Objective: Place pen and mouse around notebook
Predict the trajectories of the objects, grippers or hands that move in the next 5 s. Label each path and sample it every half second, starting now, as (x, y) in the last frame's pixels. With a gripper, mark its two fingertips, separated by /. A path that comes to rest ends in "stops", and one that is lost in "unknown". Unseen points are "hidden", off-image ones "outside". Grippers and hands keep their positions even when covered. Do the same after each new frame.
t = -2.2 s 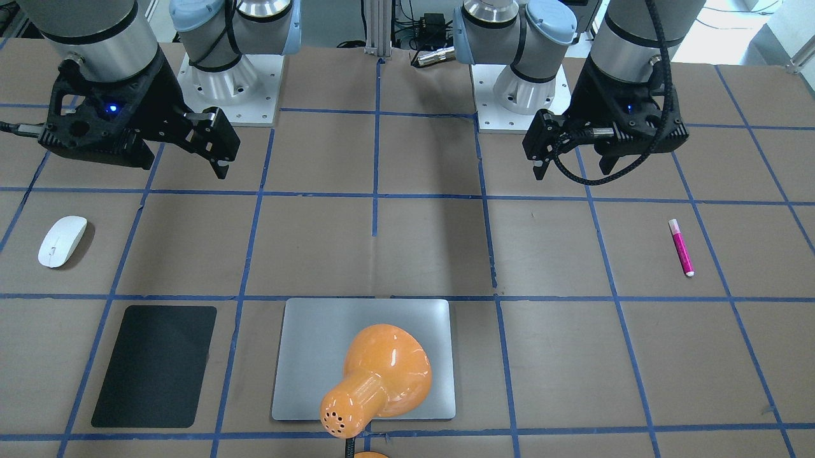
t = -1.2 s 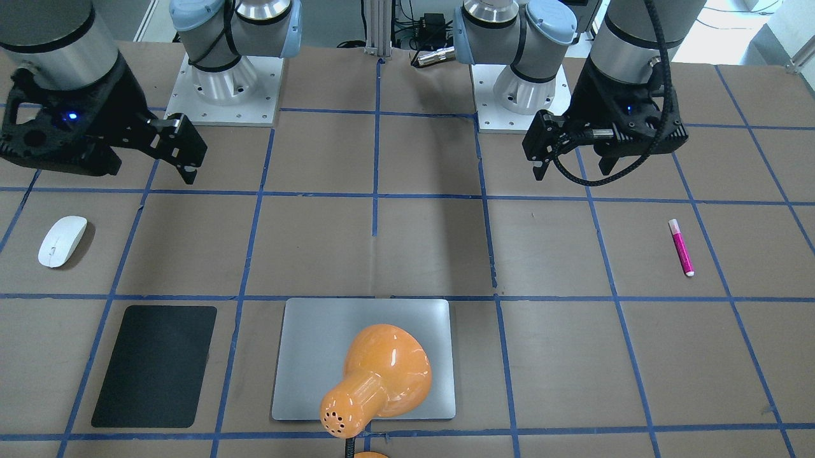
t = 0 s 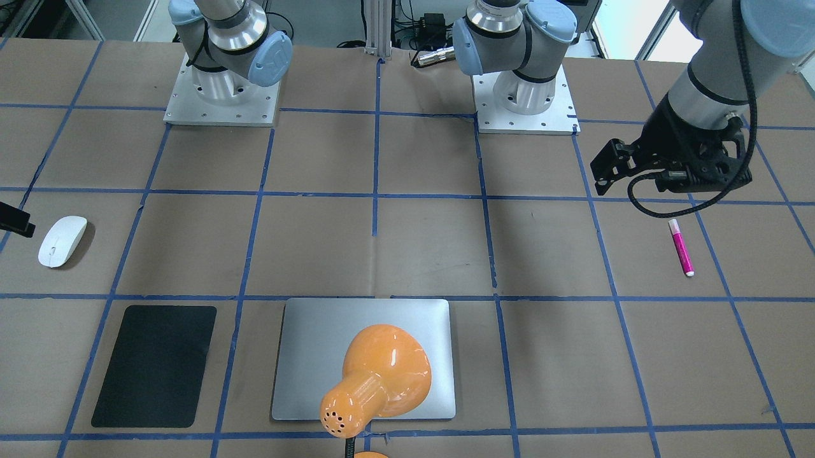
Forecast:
white computer mouse: (62, 242) (62, 242) (62, 242) (60, 242) (64, 250) (92, 290) (119, 330) (137, 355) (143, 360) (149, 361) (150, 362)
pink pen: (681, 248) (681, 248) (681, 248) (681, 248) (681, 248) (681, 248) (681, 248) (682, 245) (675, 235) (640, 226) (566, 226)
robot's left gripper: (653, 188)/(598, 191) (669, 188)/(617, 192) (700, 203)/(655, 206) (713, 223)/(672, 224) (712, 237)/(672, 238) (699, 244)/(663, 244) (684, 245)/(664, 245) (678, 244)/(671, 244) (678, 233)/(671, 233) (644, 220)/(637, 222) (569, 212)/(563, 216)
robot's right gripper: (28, 231)/outside (79, 247)/(34, 243) (84, 244)/(41, 239) (83, 243)/(44, 238) (78, 244)/(49, 240) (85, 269)/(51, 270) (143, 326)/(107, 330) (161, 354)/(126, 357) (165, 356)/(131, 359) (172, 358)/(138, 360) (173, 356)/(124, 359)

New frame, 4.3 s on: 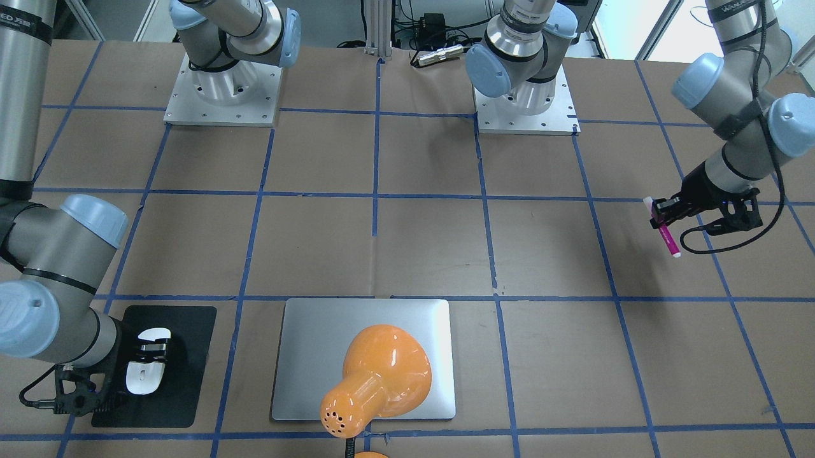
pink pen: (662, 226) (588, 226) (514, 226) (450, 229) (411, 244) (377, 256) (375, 249) (373, 242) stops
robot's left gripper: (661, 224)/(653, 226) (595, 213)/(588, 217) (512, 211)/(507, 217) (439, 228)/(437, 235) (394, 244)/(392, 251) (373, 255)/(373, 262) (373, 249)/(372, 256) (370, 240)/(370, 248) (372, 230)/(370, 252) (392, 218)/(381, 257) (471, 207)/(441, 241)
robot's right gripper: (171, 357)/(137, 359) (175, 358)/(130, 361) (160, 329)/(104, 331) (165, 246)/(102, 244) (202, 174)/(136, 172) (226, 152)/(160, 153) (230, 150)/(165, 151) (232, 149)/(166, 151) (232, 152)/(167, 154) (226, 159)/(158, 162) (226, 161)/(158, 164)

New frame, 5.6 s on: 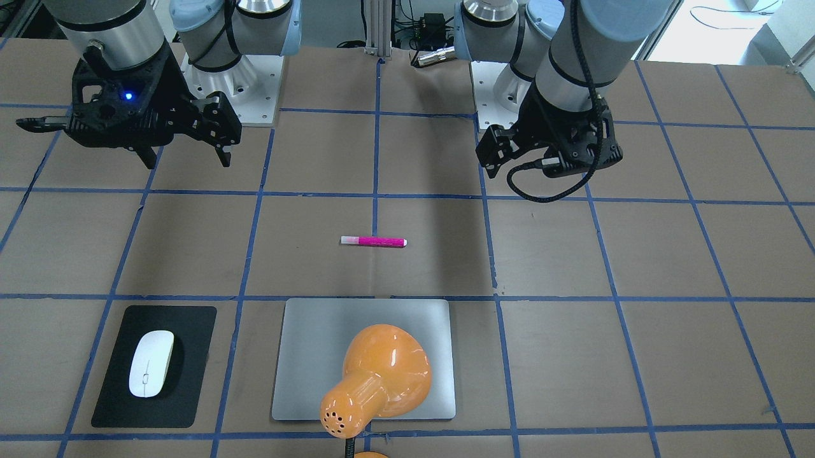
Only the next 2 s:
robot's left gripper: (544, 164)/(492, 174) (581, 168)/(520, 166) (587, 157)/(525, 157) (589, 156)/(530, 160) (583, 160)/(524, 164)

